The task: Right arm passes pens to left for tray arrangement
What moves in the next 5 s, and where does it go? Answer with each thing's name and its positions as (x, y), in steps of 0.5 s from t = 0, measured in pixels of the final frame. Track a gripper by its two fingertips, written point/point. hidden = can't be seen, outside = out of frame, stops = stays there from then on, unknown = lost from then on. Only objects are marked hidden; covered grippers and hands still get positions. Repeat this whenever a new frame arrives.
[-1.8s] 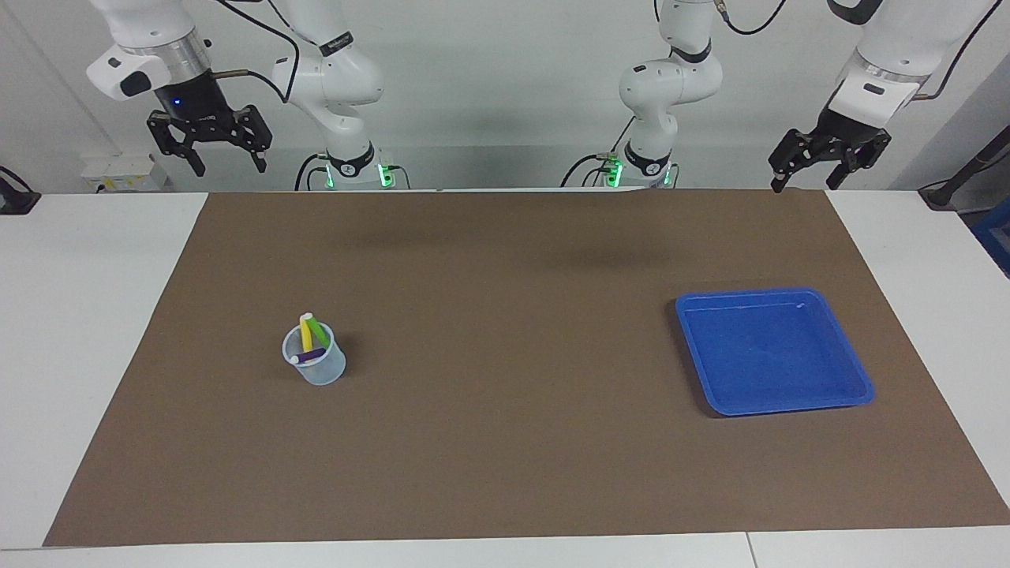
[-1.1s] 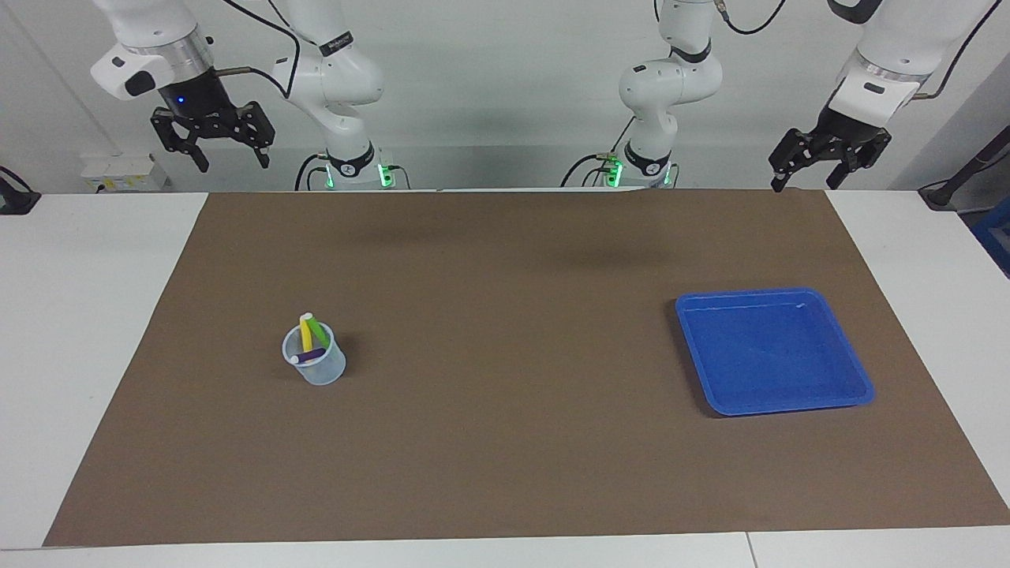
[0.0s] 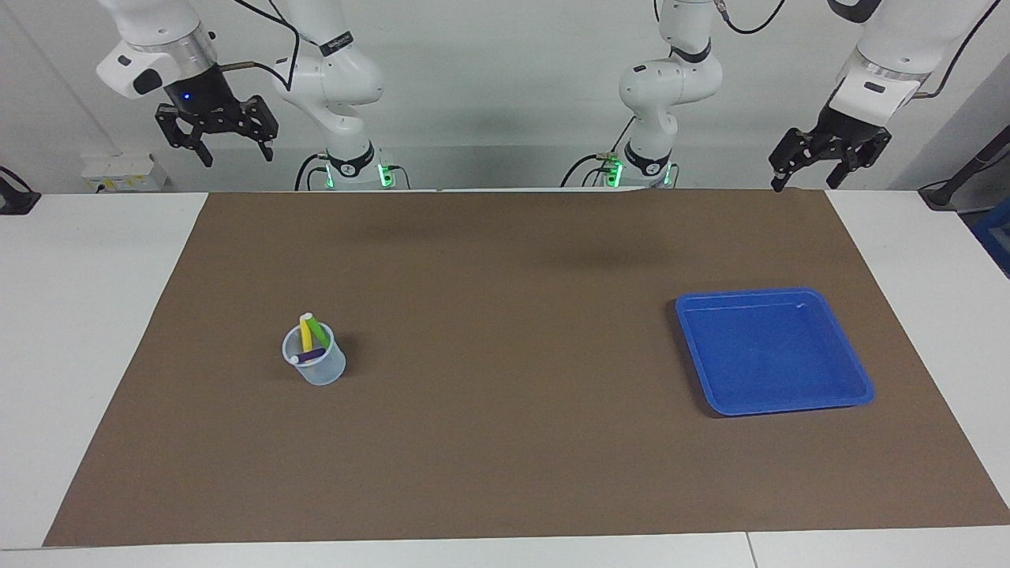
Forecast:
robot's left gripper: (780, 188)/(831, 184) (780, 188)/(831, 184) (780, 188)/(831, 184) (780, 187)/(831, 184) (780, 186)/(831, 183) (778, 187)/(828, 183) (762, 188)/(811, 183) (762, 189)/(810, 181) (752, 195)/(788, 181) (736, 204)/(763, 185) (727, 208)/(749, 186)
robot's right gripper: (212, 162)/(269, 157) (217, 162)/(273, 155) (215, 162)/(271, 155) (216, 168)/(272, 158) (227, 187)/(282, 175) (234, 212)/(288, 200) (251, 251)/(303, 235) (263, 297)/(313, 279) (284, 315)/(323, 300) (296, 323)/(328, 307) (299, 332)/(328, 313)

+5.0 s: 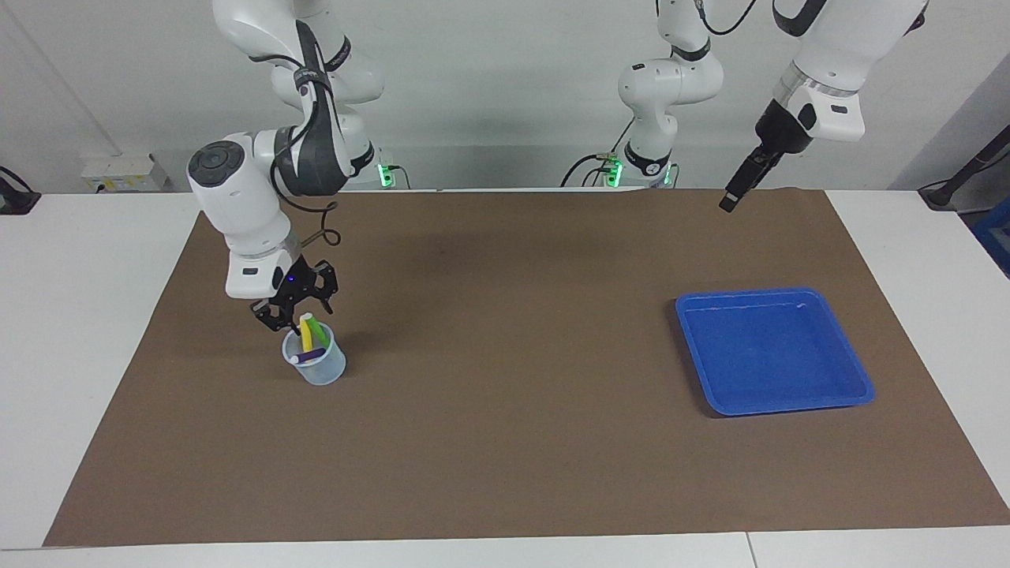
green pen: (322, 339) (322, 339) (322, 339) (322, 339) (322, 339) (322, 339) (312, 325) (302, 296) (325, 258) (430, 260) (541, 256)
robot's left gripper: (729, 208)/(750, 186) (710, 207)/(727, 184) (706, 208)/(723, 184) (702, 208)/(720, 184) (701, 208)/(718, 184) (701, 208)/(718, 184) (697, 208)/(715, 184) (671, 206)/(687, 181) (653, 207)/(656, 181) (591, 213)/(583, 187) (558, 235)/(549, 209)
robot's right gripper: (298, 332)/(328, 312) (304, 332)/(330, 312) (302, 331)/(324, 314) (305, 330)/(322, 316) (308, 327)/(319, 319) (309, 326)/(317, 320) (302, 320)/(309, 314) (264, 267)/(273, 261) (320, 240)/(329, 235) (440, 241)/(449, 237) (528, 234)/(536, 232)

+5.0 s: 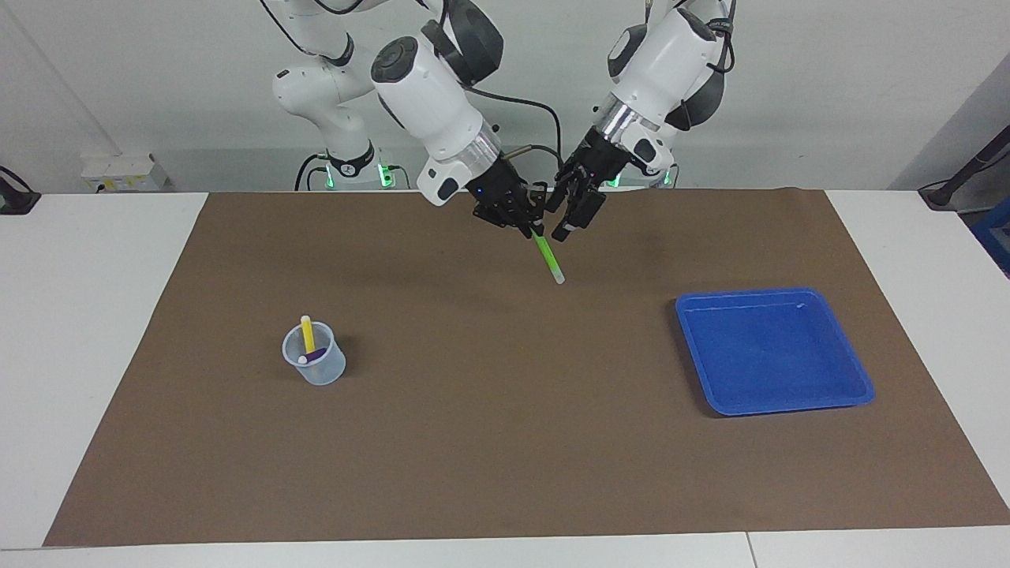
green pen: (548, 256) (549, 258) (549, 258) (548, 257) (548, 257) (547, 255) (546, 254) (547, 253) (584, 253) (661, 257) (738, 260)
robot's left gripper: (558, 238)/(549, 211) (580, 262)/(569, 233) (570, 273)/(561, 245) (554, 271)/(548, 248) (547, 268)/(543, 250) (546, 266)/(544, 256) (545, 264)/(544, 258) (544, 263)/(544, 258) (572, 263)/(573, 258) (653, 266)/(657, 261) (759, 268)/(764, 265)
robot's right gripper: (531, 235)/(540, 233) (534, 239)/(543, 238) (535, 238)/(543, 237) (534, 238)/(543, 237) (534, 239)/(542, 237) (533, 238)/(542, 237) (519, 237)/(552, 233) (456, 241)/(503, 232) (323, 271)/(373, 255) (294, 298)/(337, 284) (293, 310)/(326, 300)

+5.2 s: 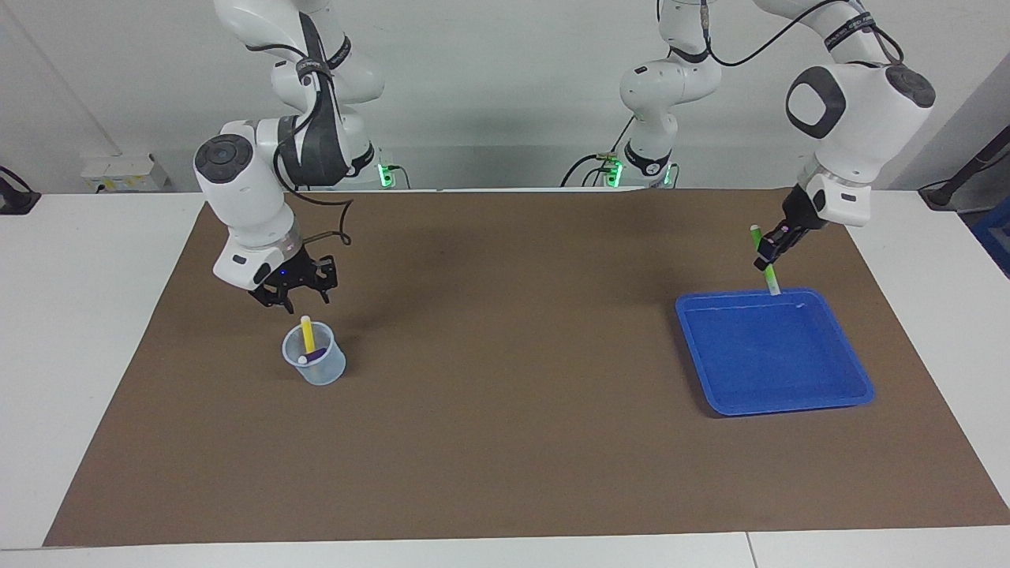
green pen: (765, 260) (814, 305) (848, 346) (847, 360) (835, 368) (832, 368) stops
yellow pen: (311, 346) (311, 346) (311, 346) (311, 346) (311, 346) (311, 346) (310, 345) (307, 342) (300, 313) (311, 269) (362, 253)
robot's left gripper: (792, 273)/(798, 270) (814, 308)/(821, 306) (843, 346)/(851, 345) (836, 367)/(844, 366) (829, 369)/(837, 368) (825, 369)/(840, 367) (820, 365)/(861, 361) (834, 347)/(874, 340) (798, 335)/(833, 323) (718, 326)/(742, 303) (643, 319)/(656, 286)
robot's right gripper: (294, 315)/(324, 307) (295, 322)/(320, 315) (293, 322)/(314, 316) (293, 322)/(313, 317) (295, 323)/(314, 317) (296, 326)/(314, 321) (299, 326)/(310, 322) (297, 325)/(307, 323) (287, 295)/(297, 292) (292, 238)/(302, 235) (345, 222)/(354, 219)

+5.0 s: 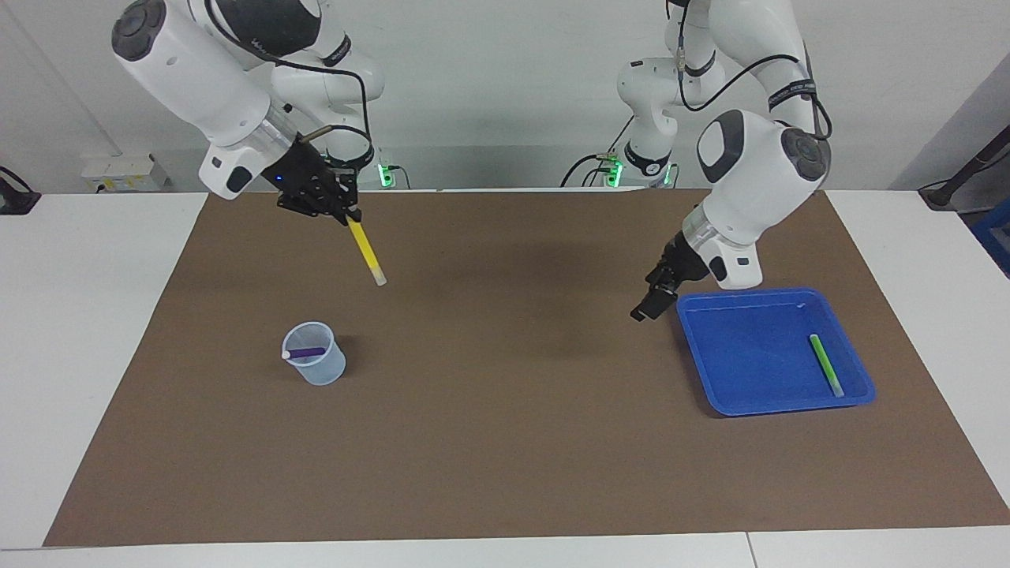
yellow pen: (366, 252) (442, 251) (473, 253) (475, 254) (475, 254) (477, 251) (478, 248) (478, 246) (514, 251) (590, 265) (680, 280)
robot's left gripper: (637, 317)/(649, 285) (550, 295)/(558, 260) (505, 281)/(506, 245) (471, 275)/(472, 242) (470, 273)/(471, 247) (469, 268)/(470, 249) (470, 262)/(471, 256) (470, 262)/(471, 255) (490, 262)/(493, 256) (581, 279)/(586, 274) (710, 295)/(717, 290)
robot's right gripper: (352, 220)/(362, 218) (440, 220)/(448, 218) (466, 222)/(475, 221) (465, 223)/(473, 223) (465, 224)/(473, 223) (465, 224)/(473, 223) (461, 224)/(476, 223) (417, 227)/(461, 223) (311, 257)/(362, 245) (268, 326)/(314, 308) (278, 358)/(307, 348)

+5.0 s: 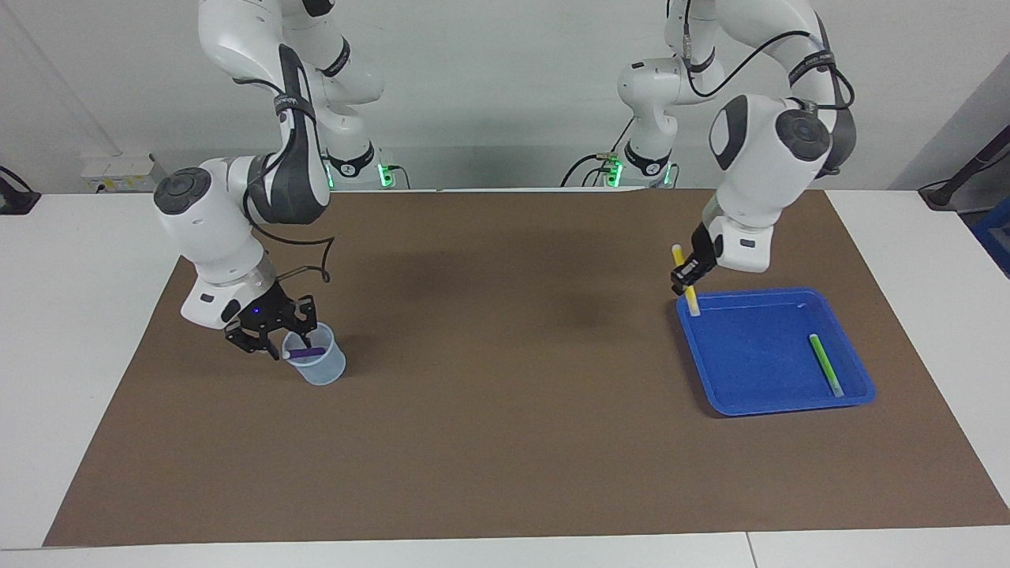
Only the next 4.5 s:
yellow pen: (686, 281) (802, 291) (808, 337) (796, 358) (791, 361) (783, 363) stops
purple pen: (309, 352) (309, 352) (309, 352) (309, 352) (309, 352) (309, 352) (306, 352) (302, 343) (300, 316) (301, 278)
robot's left gripper: (719, 295)/(725, 291) (800, 304)/(808, 301) (801, 340)/(810, 339) (790, 368)/(798, 367) (785, 368)/(793, 367) (773, 368)/(808, 362) (784, 353)/(824, 345) (771, 327)/(804, 313) (704, 315)/(725, 288) (631, 301)/(642, 268)
robot's right gripper: (278, 358)/(307, 348) (275, 358)/(298, 350) (276, 358)/(298, 351) (277, 357)/(298, 352) (280, 357)/(301, 353) (283, 360)/(296, 357) (284, 360)/(294, 358) (280, 344)/(291, 342) (264, 291)/(276, 289) (274, 270)/(285, 268)

